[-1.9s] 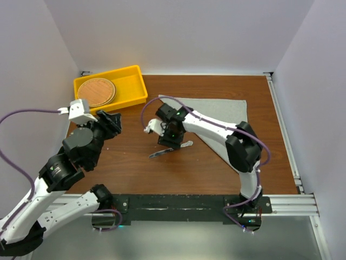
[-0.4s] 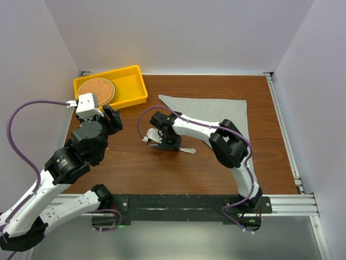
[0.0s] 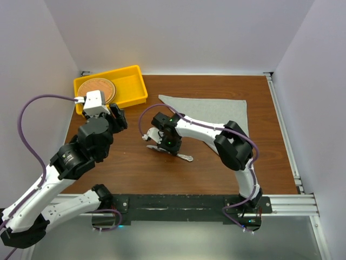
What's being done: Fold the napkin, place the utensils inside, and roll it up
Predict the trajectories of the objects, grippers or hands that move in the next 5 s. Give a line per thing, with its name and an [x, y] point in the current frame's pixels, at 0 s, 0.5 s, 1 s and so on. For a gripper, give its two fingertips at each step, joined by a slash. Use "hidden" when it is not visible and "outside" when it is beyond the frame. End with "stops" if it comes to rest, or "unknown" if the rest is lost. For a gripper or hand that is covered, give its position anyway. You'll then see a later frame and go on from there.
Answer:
silver table knife: [170, 153] [181, 136] [199, 134] [205, 134] [204, 133] [205, 135] stops
robot's left gripper: [109, 112]/[123, 110] [111, 112]/[125, 110] [110, 111]/[127, 109] [108, 108]/[127, 108] [107, 108]/[126, 107] [108, 107]/[127, 107] [108, 107]/[127, 107] [109, 106]/[128, 106] [132, 109]/[149, 108] [153, 112]/[162, 107] [160, 107]/[165, 103]
robot's right gripper: [175, 154]/[175, 154] [185, 139]/[186, 139] [204, 134]/[205, 134] [206, 135]/[206, 135] [207, 136]/[207, 135] [207, 137]/[207, 136] [207, 138]/[207, 138] [206, 139]/[208, 137] [205, 128]/[221, 120] [214, 130]/[234, 128] [214, 128]/[234, 126]

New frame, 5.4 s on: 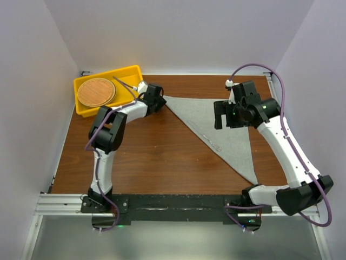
grey cloth napkin: [220, 127] [220, 127] [221, 127] [223, 129] [226, 130] stops
robot's left gripper: [160, 105]/[164, 102] [160, 101]/[162, 99] [167, 97]/[167, 97] [189, 107]/[189, 107] [204, 124]/[204, 124] [208, 134]/[209, 134] [211, 136]/[211, 136] [211, 138]/[212, 138] [210, 140]/[217, 142] [214, 136]/[215, 136] [210, 145]/[212, 145]
robot's right gripper: [216, 126]/[236, 124] [219, 127]/[240, 125] [219, 127]/[240, 125] [218, 129]/[238, 127] [219, 131]/[239, 129] [219, 132]/[239, 130] [219, 133]/[239, 131] [218, 133]/[239, 132] [218, 133]/[239, 132] [218, 133]/[238, 133] [216, 133]/[236, 133]

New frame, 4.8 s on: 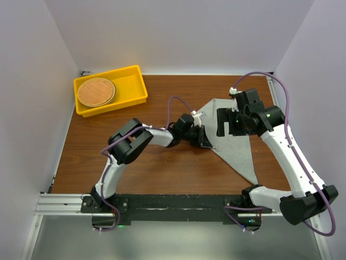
robot's left gripper: [211, 146]/[212, 146] [208, 127]/[210, 127] [194, 120]/[194, 120] [190, 126]/[190, 126] [190, 126]/[190, 126] [181, 117]/[185, 117] [168, 136]/[171, 136] [165, 141]/[169, 141] [165, 140]/[168, 141] [164, 138]/[168, 138] [163, 137]/[167, 138]
robot's right gripper: [218, 134]/[238, 133] [208, 118]/[227, 119] [202, 106]/[203, 107] [200, 102]/[201, 102] [203, 104]/[204, 105] [219, 93]/[230, 101] [245, 153]/[253, 162] [248, 168]/[255, 178] [248, 172]/[255, 180] [247, 172]/[251, 179] [247, 172]/[249, 175]

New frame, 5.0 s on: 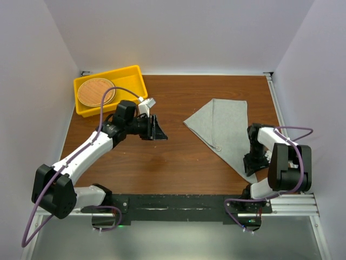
grey cloth napkin: [225, 131] [225, 130] [224, 129] [223, 129] [225, 130] [225, 131] [225, 130] [224, 129] [219, 123] stops
robot's left gripper: [163, 137]/[167, 138] [163, 137]/[167, 137] [163, 137]/[167, 138] [163, 139]/[167, 139] [164, 140]/[167, 140] [164, 143]/[167, 143] [164, 142]/[167, 142] [162, 141]/[165, 141] [160, 140]/[164, 140] [161, 141]/[165, 141] [164, 147]/[167, 147]
robot's right gripper: [247, 172]/[249, 176] [248, 170]/[248, 170] [240, 158]/[240, 158] [229, 144]/[239, 150] [251, 153]/[263, 165] [242, 139]/[243, 139] [226, 130]/[226, 130] [220, 127]/[220, 127] [215, 120]/[215, 120] [254, 135]/[260, 140] [259, 165]/[260, 169]

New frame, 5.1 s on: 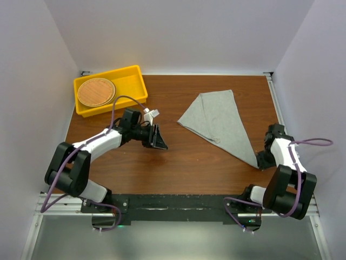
grey cloth napkin: [219, 122] [219, 122] [219, 122] [219, 122] [218, 121] [215, 119] [213, 117] stops
robot's left gripper: [164, 148]/[167, 148] [164, 149]/[167, 148] [164, 149]/[167, 148] [165, 148]/[168, 147] [165, 146]/[168, 146] [160, 146]/[163, 146] [152, 146]/[157, 145] [150, 144]/[155, 144] stops
robot's right gripper: [260, 166]/[261, 169] [260, 166]/[262, 171] [262, 164]/[262, 165] [267, 163]/[267, 164] [258, 152]/[259, 153] [216, 124]/[217, 124] [202, 116]/[203, 116] [191, 112]/[192, 112] [189, 111]/[190, 111] [189, 113]/[191, 113] [199, 106]/[200, 106]

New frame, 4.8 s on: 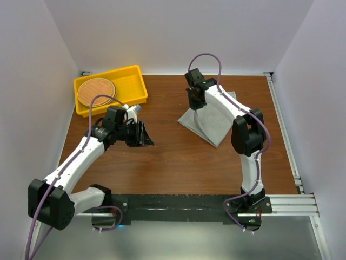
robot's left gripper: [148, 145]/[153, 144] [148, 144]/[153, 143] [148, 144]/[153, 144] [160, 133]/[165, 132] [184, 126]/[189, 124] [184, 127]/[190, 123] [185, 127]/[188, 125] [190, 121]/[190, 121] [192, 122]/[192, 122] [188, 122]/[188, 122] [187, 124]/[187, 124]
robot's right gripper: [194, 108]/[195, 108] [203, 100]/[204, 100] [195, 107]/[196, 107] [191, 105]/[204, 105] [224, 110]/[234, 113] [226, 108]/[236, 112] [227, 108]/[237, 112] [225, 107]/[235, 111] [220, 108]/[229, 112] [227, 110]/[229, 111] [231, 115]/[232, 116]

